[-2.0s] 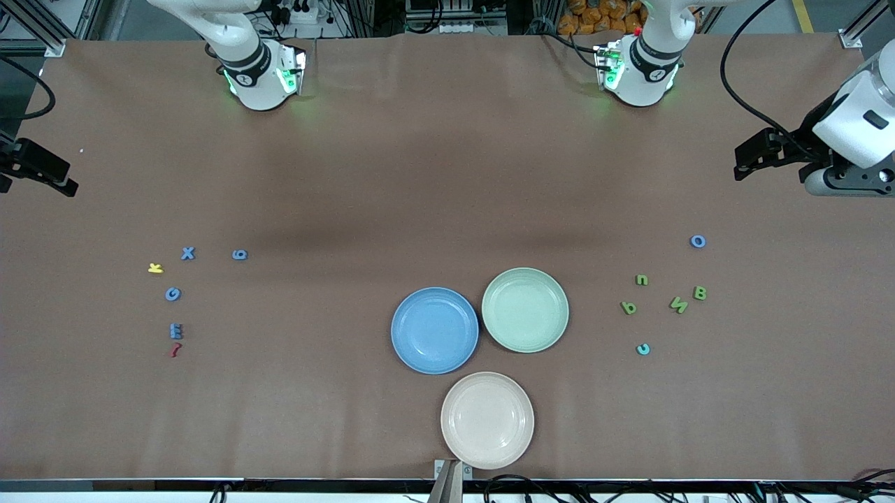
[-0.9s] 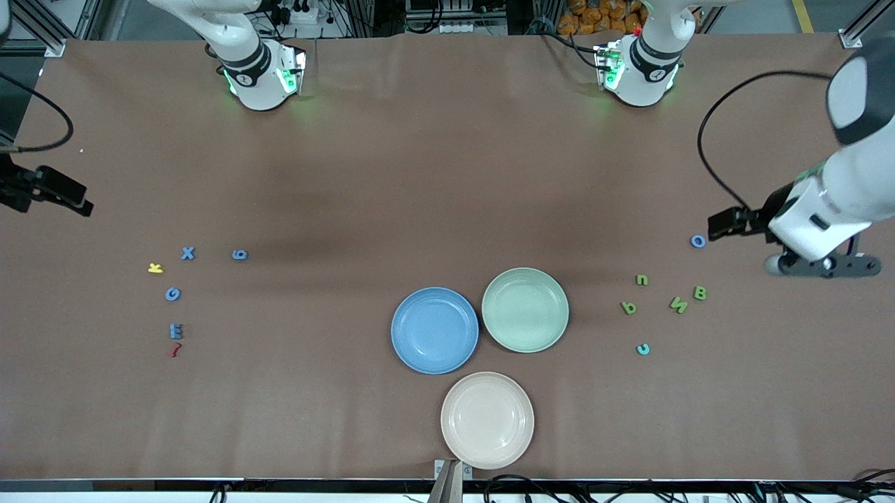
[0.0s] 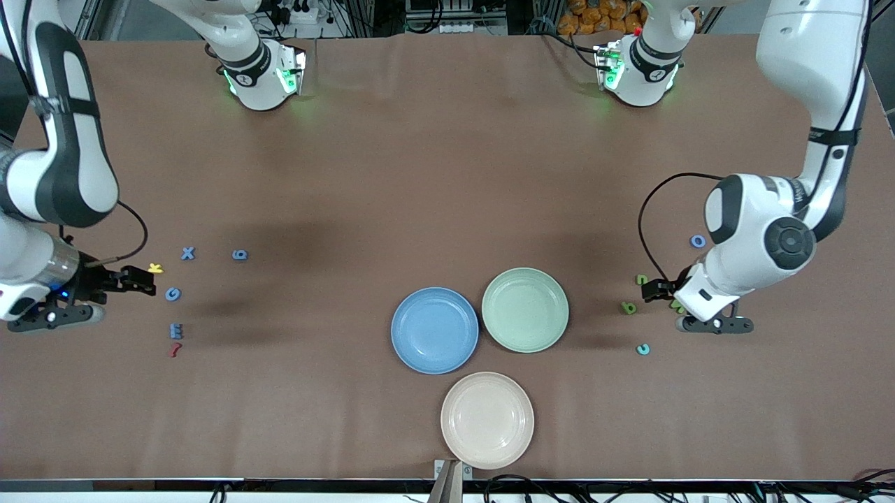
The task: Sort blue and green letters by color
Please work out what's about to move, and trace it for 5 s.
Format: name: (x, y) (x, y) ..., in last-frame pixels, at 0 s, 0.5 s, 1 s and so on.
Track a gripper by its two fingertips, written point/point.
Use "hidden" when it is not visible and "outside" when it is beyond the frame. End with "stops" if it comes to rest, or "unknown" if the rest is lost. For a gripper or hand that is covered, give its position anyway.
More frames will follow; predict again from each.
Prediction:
blue letter E: (176, 331) (176, 331) (176, 331) (176, 331) (176, 332) (182, 337) (216, 348) (282, 343) (348, 339) (393, 339) (419, 344)
small green letter u: (642, 279) (642, 279) hidden hidden hidden hidden hidden hidden (520, 303) stops
robot's left gripper: (648, 299)/(688, 300) (627, 295)/(664, 296) (619, 286)/(654, 287) (618, 282)/(650, 283) (634, 284)/(647, 285) (638, 286)/(648, 287) (614, 293)/(625, 293) (555, 296)/(566, 294) (522, 302)/(542, 299) (539, 312)/(576, 304) (600, 322)/(638, 314)
robot's right gripper: (107, 299)/(152, 291) (129, 327)/(170, 316) (150, 341)/(188, 330) (156, 336)/(193, 326) (173, 330)/(186, 326) (179, 334)/(183, 333) (213, 350)/(217, 350) (289, 340)/(293, 340) (357, 325)/(360, 327) (406, 331)/(409, 333) (400, 324)/(419, 342)

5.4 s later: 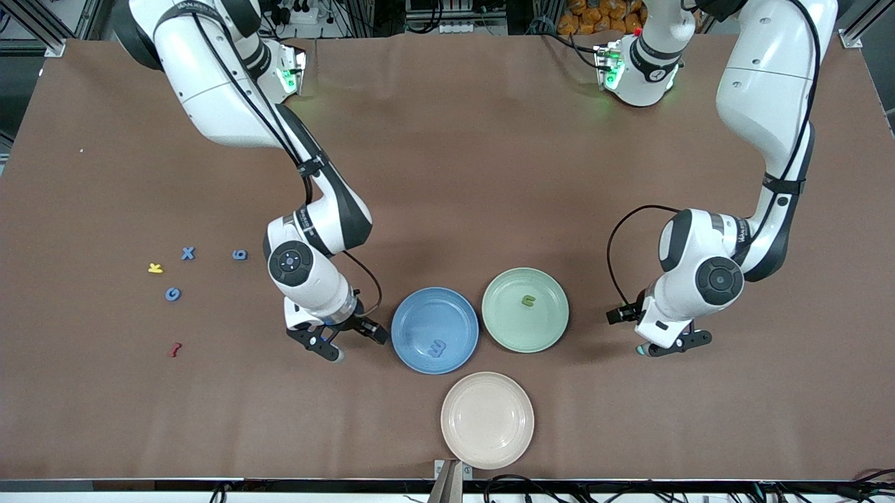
green letter P: (628, 307) (628, 307) (628, 307) (628, 307) (628, 307) (615, 308) (568, 302) (533, 300) (543, 313) (548, 320) (548, 320)
robot's left gripper: (615, 319)/(651, 309) (613, 313)/(648, 303) (614, 314)/(647, 304) (619, 311)/(633, 307) (618, 312)/(629, 309) (616, 313)/(627, 310) (569, 307)/(580, 304) (532, 301)/(546, 297) (525, 307)/(561, 296) (563, 312)/(601, 305) (619, 315)/(659, 324)
robot's right gripper: (351, 322)/(381, 340) (283, 316)/(320, 325) (223, 296)/(262, 297) (185, 277)/(222, 274) (164, 265)/(200, 259) (172, 259)/(207, 252) (168, 257)/(202, 250) (170, 257)/(204, 250) (172, 256)/(206, 250) (179, 256)/(202, 251) (180, 255)/(190, 252)

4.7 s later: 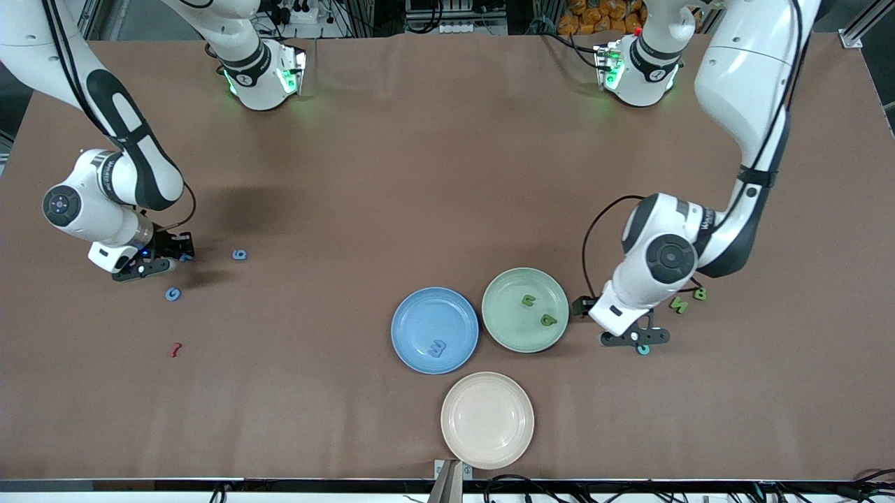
blue letter X: (187, 253) (192, 260) (208, 284) (262, 305) (327, 311) (386, 315) (415, 325) stops
green letter N: (678, 305) hidden hidden (678, 305) (678, 305) (672, 300) (624, 294) (568, 291) (529, 291) (526, 300) (526, 302)
robot's left gripper: (584, 314)/(624, 312) (650, 314)/(689, 329) (665, 305)/(699, 326) (663, 294)/(695, 316) (671, 301)/(684, 309) (672, 303)/(684, 310) (621, 301)/(634, 306) (569, 296)/(583, 297) (527, 294)/(541, 293) (527, 305)/(558, 301) (574, 308)/(614, 309)
robot's right gripper: (179, 255)/(191, 252) (185, 258)/(195, 255) (202, 283)/(213, 280) (251, 304)/(262, 303) (322, 306)/(332, 309) (395, 305)/(404, 309) (410, 315)/(422, 325) (375, 308)/(405, 325) (324, 308)/(358, 320) (278, 289)/(314, 293) (236, 270)/(271, 270)

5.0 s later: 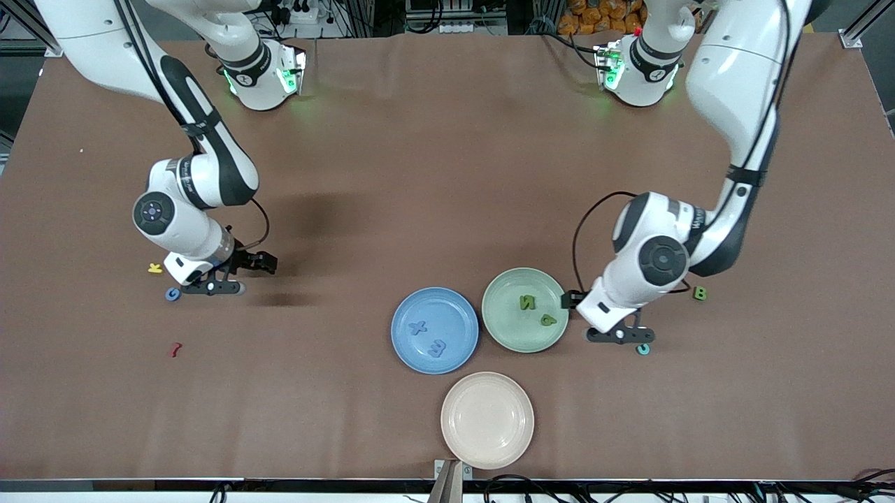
small blue lowercase letter: hidden (239, 254) (239, 254) (239, 254) (239, 254) (241, 256) (252, 267) (283, 286) (337, 307) (383, 321) (414, 332)
green letter B: (699, 293) hidden (699, 293) (699, 293) (699, 293) (699, 293) (699, 293) (676, 294) (607, 296) (553, 296) (546, 299)
robot's left gripper: (572, 308)/(611, 308) (637, 311)/(676, 315) (683, 311)/(723, 314) (695, 305)/(733, 309) (681, 300)/(718, 305) (678, 295)/(710, 300) (694, 297)/(706, 299) (680, 301)/(692, 302) (606, 301)/(617, 301) (543, 298)/(554, 296) (538, 304)/(568, 297)
robot's right gripper: (236, 271)/(272, 270) (225, 261)/(259, 258) (222, 259)/(256, 257) (222, 256)/(255, 255) (229, 256)/(252, 255) (234, 257)/(248, 256) (241, 269)/(255, 269) (277, 285)/(291, 286) (327, 305)/(340, 308) (379, 313)/(391, 319) (406, 317)/(418, 328)

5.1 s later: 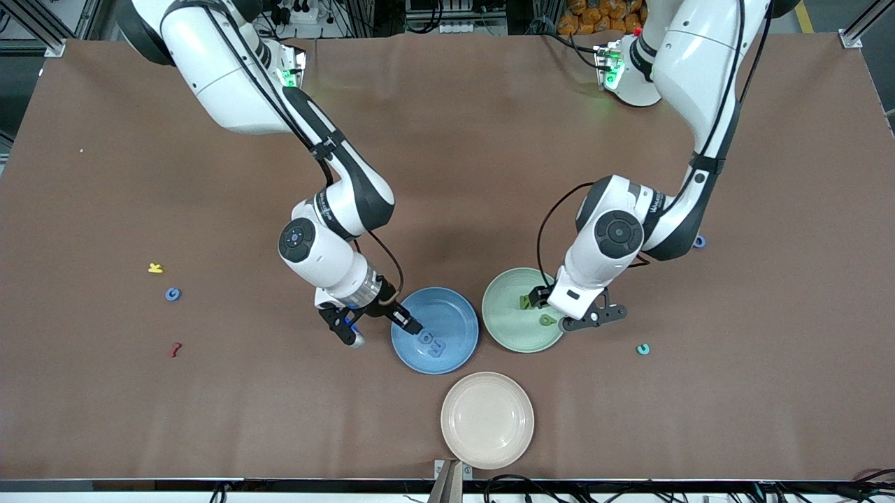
blue letter G: (172, 293) (172, 293) (172, 293) hidden (172, 293) (172, 293) (172, 293) (174, 294) (200, 301) (240, 310) (292, 319)
robot's left gripper: (540, 305)/(575, 296) (594, 310)/(633, 305) (653, 315)/(692, 311) (684, 319)/(724, 314) (719, 305)/(764, 301) (743, 258)/(792, 254) (764, 211)/(818, 213) (758, 198)/(816, 203) (755, 198)/(814, 203) (757, 198)/(815, 203) (761, 204)/(819, 208)
robot's right gripper: (405, 316)/(419, 329) (355, 321)/(384, 337) (273, 328)/(310, 336) (207, 322)/(247, 321) (166, 306)/(203, 300) (150, 294)/(187, 289) (154, 293)/(190, 288) (164, 295)/(187, 292) (169, 298)/(182, 296) (204, 313)/(217, 312) (281, 315)/(293, 318)

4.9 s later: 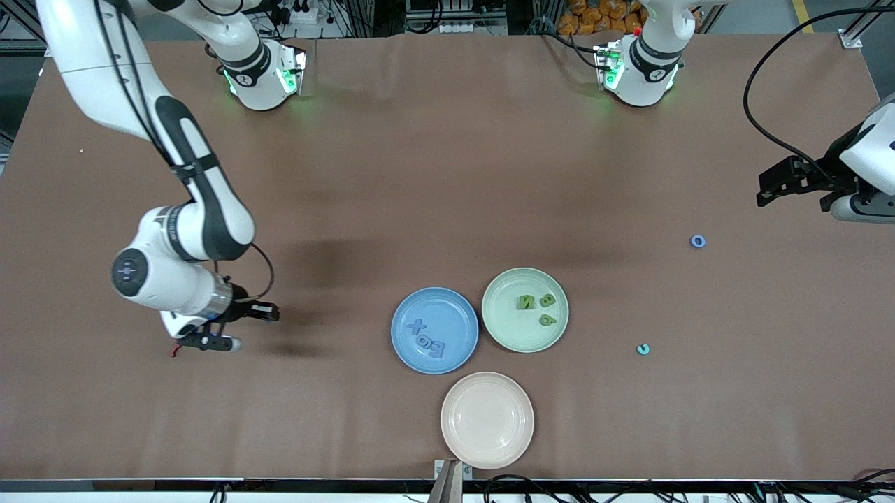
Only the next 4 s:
blue letter G: (271, 317) (353, 323) (418, 328) stops
robot's right gripper: (262, 315)/(274, 316) (360, 316)/(372, 322) (409, 317)/(422, 330) (390, 319)/(415, 341) (295, 337)/(330, 350) (234, 322)/(271, 327) (214, 268)/(253, 270) (186, 255)/(228, 255) (131, 240)/(179, 240)

